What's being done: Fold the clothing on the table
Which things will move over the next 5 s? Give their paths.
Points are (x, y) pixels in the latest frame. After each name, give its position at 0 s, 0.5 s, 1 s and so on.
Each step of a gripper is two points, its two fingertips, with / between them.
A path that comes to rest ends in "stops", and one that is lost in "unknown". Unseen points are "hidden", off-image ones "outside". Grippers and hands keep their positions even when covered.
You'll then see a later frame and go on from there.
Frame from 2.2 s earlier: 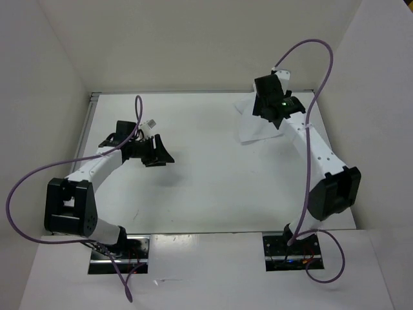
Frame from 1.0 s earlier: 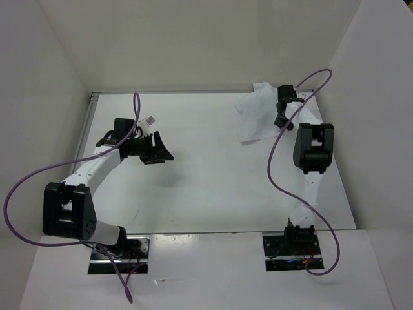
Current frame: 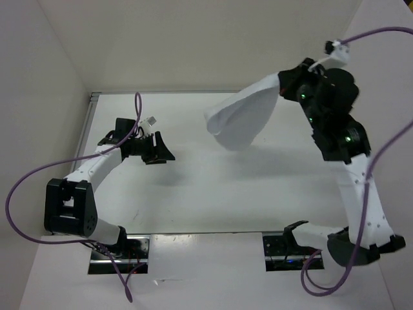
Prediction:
white skirt: (243, 115) (226, 192) (223, 212) (223, 212) (223, 204) (222, 190) (221, 175) (223, 166) (228, 163) stops
robot's left gripper: (167, 161)/(174, 158) (167, 163)/(175, 160) (167, 165)/(174, 163) (166, 173)/(174, 171) (166, 173)/(174, 171) (166, 172)/(174, 170) (166, 170)/(174, 168) (166, 170)/(173, 168) (165, 170)/(173, 168) (162, 169)/(170, 167) (162, 168)/(170, 166)
robot's right gripper: (277, 73)/(277, 73) (270, 115)/(281, 118) (211, 170)/(218, 168) (217, 197)/(224, 193) (211, 157)/(211, 157) (220, 130)/(233, 128) (198, 149)/(202, 146) (189, 156)/(190, 155) (205, 132)/(208, 131) (223, 137)/(230, 138) (210, 131)/(217, 128)

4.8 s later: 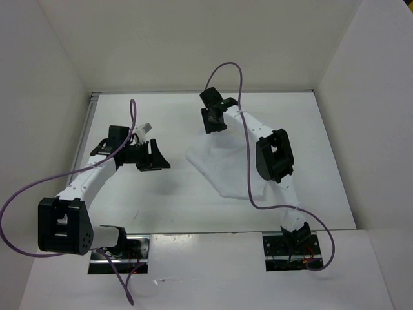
white skirt: (230, 164) (230, 164) (230, 164) (233, 167) (226, 135) (179, 120) (212, 156) (214, 162) (204, 155) (218, 164) (221, 166)
robot's left gripper: (162, 168)/(170, 166) (162, 171)/(170, 168) (162, 173)/(170, 169) (162, 171)/(170, 168) (165, 164)/(173, 160) (163, 148)/(170, 145) (158, 151)/(166, 148) (160, 151)/(168, 148) (155, 148)/(163, 144) (159, 144)/(167, 140) (185, 136)/(192, 133)
robot's right gripper: (211, 132)/(218, 131) (210, 133)/(216, 129) (207, 131)/(212, 128) (213, 134)/(213, 134) (214, 96)/(214, 96) (197, 87)/(197, 87) (233, 126)/(233, 126) (238, 134)/(238, 134) (218, 116)/(218, 116) (253, 146)/(253, 146) (255, 144)/(255, 144)

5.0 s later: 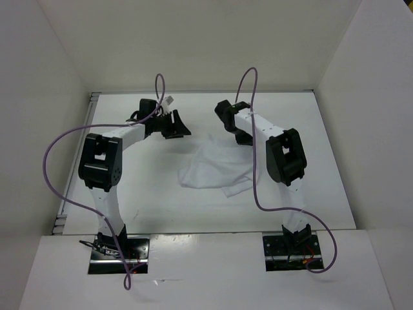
white skirt: (221, 166) (221, 166) (221, 166) (219, 149) (216, 131) (212, 128) (210, 151) (210, 149) (211, 158) (211, 165) (211, 168)
robot's left gripper: (184, 135)/(191, 133) (198, 141)/(205, 140) (209, 142)/(209, 142) (200, 110)/(200, 110) (179, 75)/(179, 75) (166, 98)/(166, 98) (175, 121)/(175, 121) (176, 116)/(176, 116) (178, 136)/(178, 136) (179, 149)/(180, 149) (177, 159)/(182, 157)
robot's right gripper: (255, 144)/(255, 144) (255, 146)/(255, 146) (254, 146)/(254, 146) (253, 125)/(253, 125) (259, 80)/(259, 80) (267, 97)/(267, 97) (244, 119)/(244, 119) (242, 116)/(242, 116) (246, 140)/(246, 140) (245, 149)/(246, 149) (246, 149)/(252, 150)

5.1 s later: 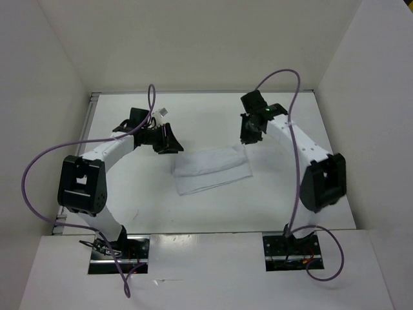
robot's left gripper: (178, 152)/(183, 150) (180, 142)/(184, 141) (174, 155)/(180, 153) (175, 156)/(179, 155) (178, 156)/(178, 156) (179, 157)/(179, 157) (179, 155)/(179, 155) (179, 141)/(179, 141) (177, 164)/(177, 164) (176, 183)/(181, 184) (186, 158)/(192, 159)
robot's right gripper: (243, 143)/(244, 143) (241, 136)/(244, 136) (240, 139)/(245, 139) (239, 141)/(243, 142) (236, 142)/(240, 143) (236, 140)/(240, 141) (236, 146)/(236, 146) (236, 140)/(236, 140) (246, 161)/(246, 161) (248, 178)/(251, 178) (240, 166)/(246, 166)

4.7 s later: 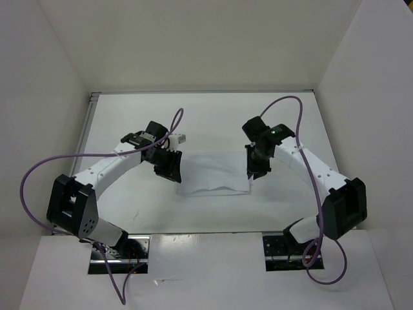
white skirt: (214, 174) (214, 174) (214, 174) (213, 172) (213, 171) (213, 171) (214, 165) (216, 153) (217, 150) stops
robot's left gripper: (176, 180)/(181, 181) (183, 159)/(190, 160) (177, 171)/(184, 172) (177, 167)/(184, 168) (175, 155)/(182, 155) (178, 158)/(178, 158) (179, 154)/(179, 154) (177, 140)/(177, 140) (172, 135)/(179, 134) (176, 142)/(182, 141) (179, 147)/(185, 145)
robot's right gripper: (249, 177)/(253, 178) (240, 166)/(246, 166) (248, 162)/(256, 163) (245, 158)/(249, 159) (247, 153)/(247, 153) (248, 152)/(248, 152) (250, 149)/(250, 149) (255, 129)/(255, 129) (249, 123)/(255, 124) (250, 140)/(259, 142) (248, 144)/(252, 145)

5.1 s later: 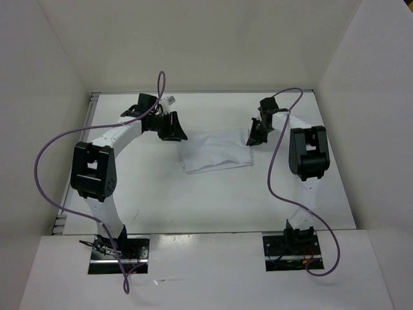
white skirt: (216, 150) (212, 157) (212, 158) (212, 157) (213, 157) (214, 156) (215, 156) (212, 154) (201, 157) (198, 158) (197, 158)
robot's left gripper: (182, 140)/(187, 139) (198, 149)/(202, 149) (216, 162)/(216, 162) (215, 171)/(215, 171) (192, 147)/(194, 147) (171, 158)/(173, 158) (173, 154)/(174, 154) (174, 152)/(176, 152) (179, 160)/(181, 159) (179, 161)/(181, 161) (164, 137)/(166, 137)
robot's right gripper: (248, 145)/(248, 145) (247, 159)/(247, 159) (247, 159)/(247, 159) (247, 155)/(247, 155) (247, 152)/(247, 152) (248, 152)/(248, 152) (250, 151)/(250, 151) (243, 140)/(243, 140) (202, 137)/(202, 137) (183, 154)/(183, 154) (179, 155)/(184, 155)

